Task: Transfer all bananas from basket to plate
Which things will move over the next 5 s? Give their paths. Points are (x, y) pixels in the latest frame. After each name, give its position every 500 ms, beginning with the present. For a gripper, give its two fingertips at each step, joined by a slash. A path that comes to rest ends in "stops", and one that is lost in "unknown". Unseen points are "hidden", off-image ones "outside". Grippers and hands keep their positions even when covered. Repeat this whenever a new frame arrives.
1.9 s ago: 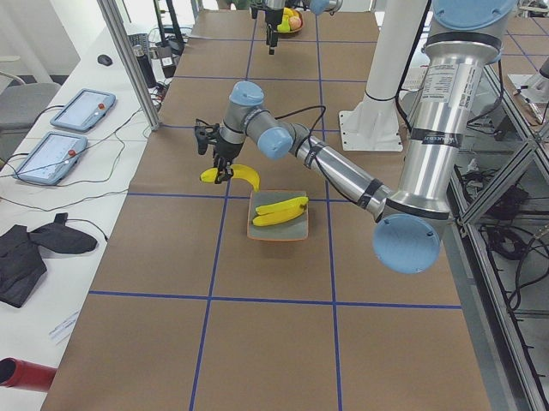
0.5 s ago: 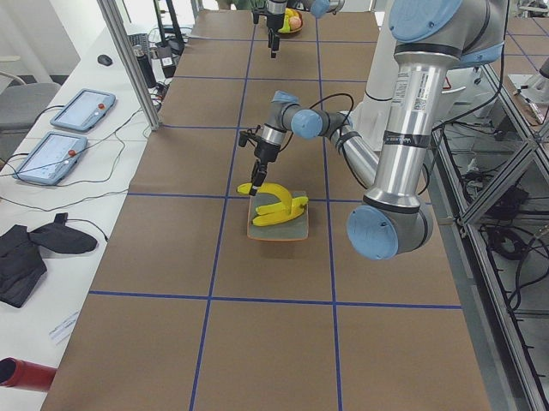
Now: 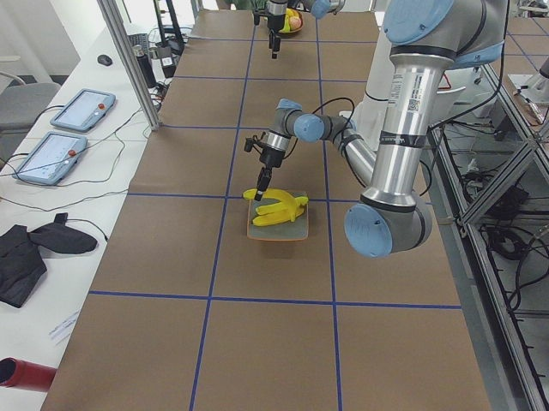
curved yellow banana: (275, 196) (274, 201) (273, 206) stops
robot's left gripper: (257, 200)/(257, 197) (259, 204)/(259, 201) (259, 203)/(260, 200) (259, 198)/(260, 193) (247, 183)/(250, 177) (240, 166)/(243, 154) (238, 161)/(243, 148) (238, 163)/(242, 150) (238, 163)/(242, 150) stops
robot's right gripper: (274, 58)/(271, 48) (274, 58)/(272, 49) (275, 59)/(272, 49) (275, 59)/(272, 49) (275, 58)/(272, 48) (273, 49)/(270, 39) (272, 23)/(267, 13) outside outside (286, 5)/outside (290, 5)/outside

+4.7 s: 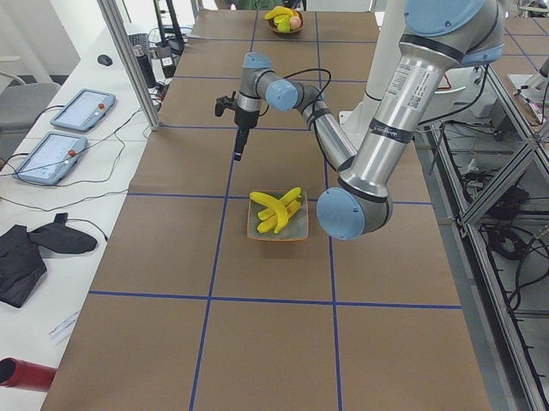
curved yellow banana: (279, 12) (278, 12) (276, 12) (276, 11) (274, 10) (270, 7) (267, 4) (255, 13) (243, 22) (231, 30) (242, 43)
robot's left gripper: (237, 160)/(241, 148) (236, 159)/(240, 146) (235, 160)/(239, 147) (234, 161)/(238, 148) (234, 161)/(238, 148) (234, 160)/(238, 148) (234, 161)/(238, 148) (234, 163)/(238, 150) (229, 163)/(233, 149) (222, 153)/(223, 136) (228, 133)/(227, 112)
robot's right gripper: (288, 5)/outside (291, 6)/outside (291, 10)/(288, 4) (291, 12)/(288, 6) (290, 14)/(287, 8) (288, 13)/(286, 9) (281, 7)/(279, 4) outside outside (241, 30)/(239, 26) (255, 50)/(254, 46)

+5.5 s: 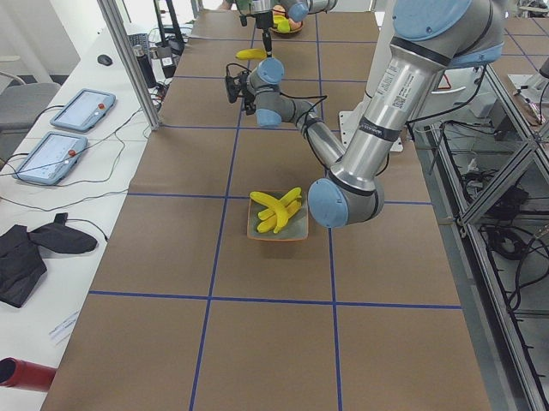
robot's left gripper: (244, 108)/(239, 86) (255, 92)/(249, 70) (261, 85)/(253, 63) (263, 84)/(256, 63) (267, 85)/(260, 64) (272, 85)/(264, 65) (272, 83)/(265, 65) (271, 81)/(266, 67) stops
robot's right gripper: (270, 60)/(269, 58) (279, 69)/(278, 67) (283, 73)/(282, 71) (286, 75)/(285, 74) stops

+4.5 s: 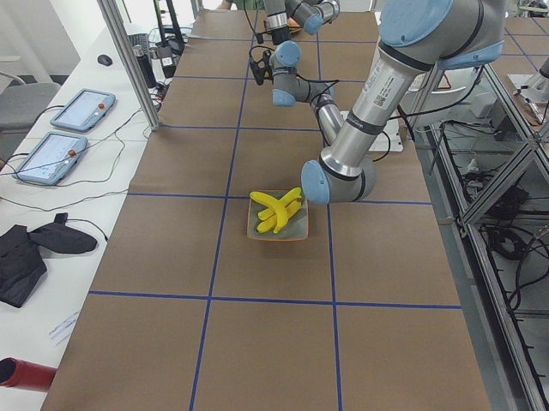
curved yellow banana: hidden hidden hidden (265, 105) (267, 128) (269, 151) (271, 171) (275, 184) (278, 194) (279, 196) (281, 198)
robot's left gripper: (270, 78)/(266, 68) (270, 78)/(266, 68) (267, 83)/(264, 73) (258, 103)/(254, 94) (258, 125)/(256, 115) (259, 145)/(259, 134) (263, 173)/(264, 163) (265, 183)/(267, 173) (268, 194)/(271, 184) stops
robot's right gripper: (289, 76)/(288, 75) (289, 74)/(287, 72) (278, 62)/(277, 60) (264, 50)/(266, 48) (262, 52)/(264, 49) (264, 59)/(266, 55) (263, 63)/(265, 57) stops

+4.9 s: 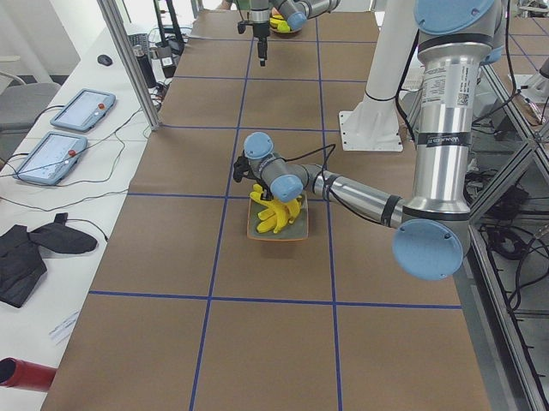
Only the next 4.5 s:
curved yellow banana: (280, 198) (281, 202) (282, 206) stops
robot's left gripper: (271, 197)/(273, 187) (270, 198)/(273, 184) (269, 198)/(274, 177) (254, 193)/(259, 171) (222, 223)/(229, 199) (201, 276)/(213, 250) (199, 296)/(210, 268) (204, 308)/(213, 279) (207, 312)/(215, 283) (211, 296)/(218, 266)
robot's right gripper: (263, 66)/(265, 60) (263, 66)/(265, 60) (263, 66)/(265, 60) (261, 64)/(263, 58) (254, 60)/(256, 53) (255, 41)/(254, 32) (263, 14)/(263, 5) (271, 4)/outside outside outside

